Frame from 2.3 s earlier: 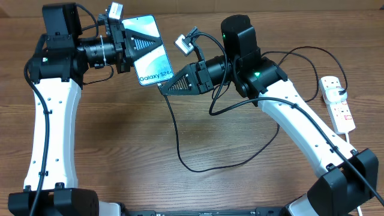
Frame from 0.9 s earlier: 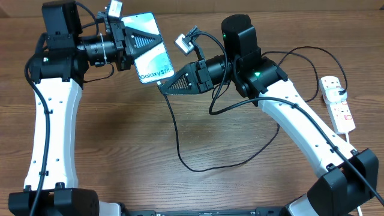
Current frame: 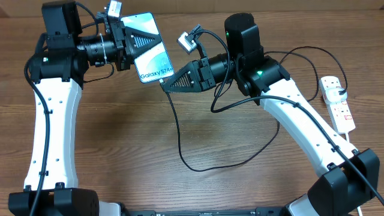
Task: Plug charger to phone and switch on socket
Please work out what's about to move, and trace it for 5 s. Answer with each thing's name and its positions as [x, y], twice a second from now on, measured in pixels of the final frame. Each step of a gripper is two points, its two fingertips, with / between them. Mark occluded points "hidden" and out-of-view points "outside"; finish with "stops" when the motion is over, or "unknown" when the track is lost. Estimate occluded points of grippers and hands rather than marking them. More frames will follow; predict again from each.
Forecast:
Galaxy smartphone with blue screen: [148, 48] [150, 48] [149, 48] [146, 46] [145, 48] [149, 52] [154, 55] [154, 56] [154, 56] [154, 55] [154, 53]
robot's left gripper: [163, 42]/[163, 42] [165, 43]/[166, 43] [165, 43]/[165, 43] [163, 41]/[163, 41] [161, 41]/[161, 40] [170, 48]/[171, 48] [170, 51]/[170, 51] [170, 52]/[170, 51] [170, 52]/[170, 51] [170, 50]/[170, 50] [170, 47]/[170, 47]
robot's right gripper: [167, 88]/[167, 88] [167, 88]/[167, 88] [167, 87]/[167, 87] [164, 82]/[164, 82] [160, 78]/[162, 79] [173, 72]/[175, 74] [178, 95]/[178, 94] [174, 95]/[174, 94] [167, 95]/[167, 95] [167, 95]/[167, 95] [164, 99]/[165, 99]

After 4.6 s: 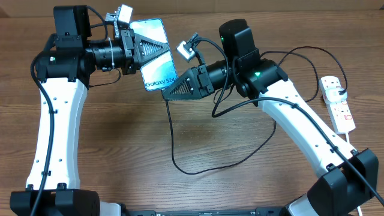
Galaxy smartphone with blue screen: [154, 55] [154, 52] [152, 53] [150, 55] [151, 57] [155, 61] [160, 65] [164, 68] [166, 69] [166, 68] [166, 65]
robot's left gripper: [170, 50]/[170, 50] [170, 47]/[170, 47] [171, 48]/[171, 47] [168, 53]/[168, 52] [166, 52]/[166, 52] [173, 59]/[173, 59] [174, 61]/[174, 61] [182, 66]/[182, 65] [182, 65]/[182, 65] [180, 64]/[181, 64] [181, 62]/[181, 61]
robot's right gripper: [166, 97]/[167, 97] [165, 99]/[165, 99] [164, 99]/[164, 99] [161, 101]/[161, 101] [159, 100]/[159, 100] [161, 81]/[165, 83] [172, 73]/[174, 75] [173, 75]/[174, 75] [175, 76]/[175, 76] [174, 77]/[176, 79] [176, 81]/[176, 82]

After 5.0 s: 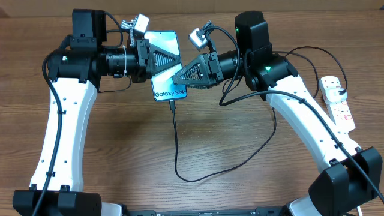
Galaxy smartphone with blue screen: [166, 65] [167, 66] [169, 66] [181, 73] [195, 86] [176, 96] [160, 102] [161, 101] [163, 102] stops
black charging cable: [262, 110] [261, 110] [261, 110] [264, 112] [268, 115] [267, 116] stops
robot's left gripper: [181, 62]/[181, 61] [184, 62]/[184, 61] [174, 65]/[186, 54] [148, 66]/[169, 51] [97, 77]/[126, 61] [89, 78]/[119, 61] stops
robot's right gripper: [176, 81]/[176, 82] [176, 82]/[176, 82] [176, 81]/[176, 81] [192, 91]/[192, 91] [197, 98]/[197, 98] [173, 109]/[173, 109] [166, 111]/[167, 111] [165, 107]/[170, 108] [162, 107]/[176, 107] [158, 109]/[177, 110] [156, 111]/[175, 112]

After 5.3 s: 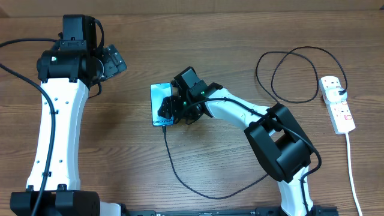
robot's right gripper: [162, 114]/[178, 114] [205, 85]/[232, 88] [317, 71]/[344, 92] [356, 87]/[372, 106] [377, 91]/[377, 91] [356, 104]/[356, 104] [347, 104]/[347, 104] stops

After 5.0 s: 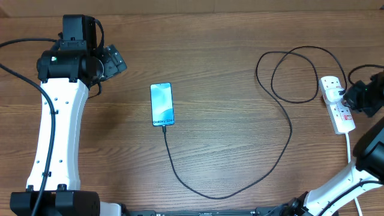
robot's left gripper: [88, 78]/[118, 61] [89, 78]/[118, 61] [89, 78]/[118, 61] [89, 78]/[118, 61] [89, 78]/[118, 61] [89, 78]/[118, 61] [89, 78]/[118, 61] [89, 78]/[118, 61] [89, 78]/[118, 61] [70, 77]/[105, 57] [45, 100]/[85, 78]
robot's right gripper: [347, 104]/[347, 104] [346, 102]/[354, 109] [346, 103]/[354, 109] [340, 108]/[355, 120] [345, 103]/[370, 120] [348, 100]/[373, 117] stops

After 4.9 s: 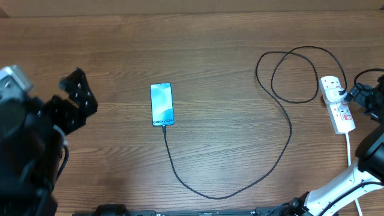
robot's left gripper: [48, 96]/[87, 74] [56, 118]/[94, 98] [84, 159]/[115, 141] [86, 151]/[115, 136] [73, 131]/[103, 122] [90, 122]/[118, 118] [98, 129]/[126, 123] stops

